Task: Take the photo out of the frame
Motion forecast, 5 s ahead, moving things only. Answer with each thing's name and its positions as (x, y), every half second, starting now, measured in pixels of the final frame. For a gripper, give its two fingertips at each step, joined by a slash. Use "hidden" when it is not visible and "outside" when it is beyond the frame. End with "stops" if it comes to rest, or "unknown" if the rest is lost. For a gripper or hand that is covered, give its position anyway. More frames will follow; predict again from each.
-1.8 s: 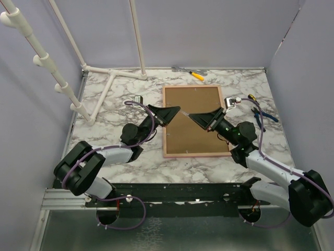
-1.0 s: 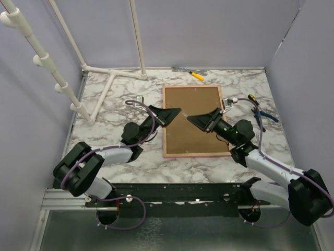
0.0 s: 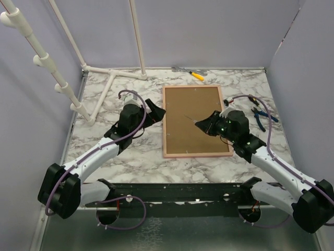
small thin screwdriver with clear handle: (196, 122) (192, 126) (189, 129) (187, 132) (186, 132) (183, 133) (180, 134) (176, 135) (175, 137) stops
robot's left gripper: (151, 116)/(164, 110) (148, 127)/(161, 123) (153, 127)/(164, 125) (160, 119)/(169, 118) (163, 120)/(167, 119) (162, 122)/(164, 122) (160, 125)/(162, 125) stops
robot's right gripper: (197, 124)/(198, 124) (197, 125)/(199, 125) (190, 130)/(191, 130) (187, 134)/(188, 134) (187, 133)/(187, 133) (184, 134)/(185, 134) (179, 134)/(180, 133) (177, 137)/(178, 137) (176, 139)/(177, 138) stops

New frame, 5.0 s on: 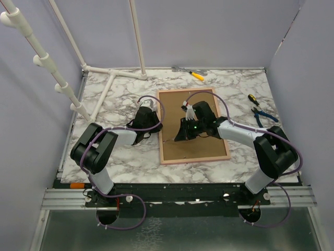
small thin screwdriver with clear handle: (175, 140) (176, 140) (177, 141) (180, 136) (191, 134) (204, 132) (214, 130) (215, 132) (217, 133) stops
robot's left gripper: (159, 125)/(162, 125) (159, 125)/(162, 125) (159, 125)/(162, 125) (159, 125)/(162, 125) (156, 125)/(163, 124) (157, 125)/(162, 124) (157, 125)/(161, 124) (157, 125)/(161, 124) (153, 124)/(157, 123) stops
robot's right gripper: (176, 140)/(177, 140) (177, 141)/(177, 141) (178, 142)/(179, 142) (179, 139)/(180, 139) (191, 126)/(192, 126) (201, 122)/(202, 122) (210, 127)/(211, 127) (201, 131)/(202, 131) (217, 133)/(218, 134) (219, 136)/(220, 137) (219, 138)/(220, 138)

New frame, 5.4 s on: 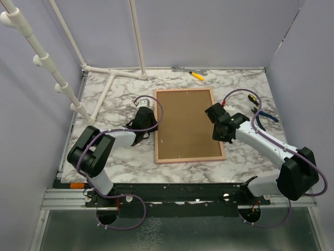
small thin screwdriver with clear handle: (217, 134) (216, 134) (216, 134) (216, 134) (216, 134) (209, 129) (190, 113) (174, 103) (171, 105) (168, 105) (168, 107)
robot's right gripper: (218, 139)/(220, 139) (219, 139)/(220, 139) (219, 139)/(220, 140) (219, 140)/(220, 140) (218, 141)/(220, 141) (216, 136)/(218, 137) (186, 116)/(187, 116) (174, 105)/(175, 105) (171, 105)/(172, 105) (167, 105)/(168, 105) (167, 108)/(168, 108)

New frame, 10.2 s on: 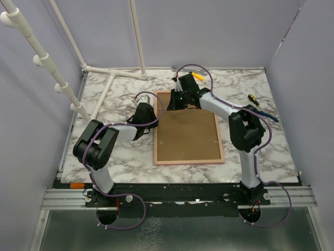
small thin screwdriver with clear handle: (169, 109) (182, 108) (195, 107) (199, 102) (202, 96) (198, 96) (193, 96) (193, 96) (193, 96) (191, 97) (188, 98)
robot's left gripper: (155, 121)/(157, 120) (155, 121)/(157, 120) (153, 123)/(156, 122) (150, 123)/(158, 121) (147, 111)/(158, 107) (149, 105)/(157, 102) (150, 105)/(156, 102) (150, 105)/(156, 103) stops
robot's right gripper: (169, 110)/(170, 110) (177, 112)/(178, 112) (195, 107)/(196, 107) (201, 97)/(202, 97) (202, 96)/(203, 96) (195, 97)/(197, 97) (193, 97)/(194, 97) (192, 97)/(193, 97) (191, 97)/(193, 97) (191, 98)/(192, 98) (188, 99)/(189, 99)

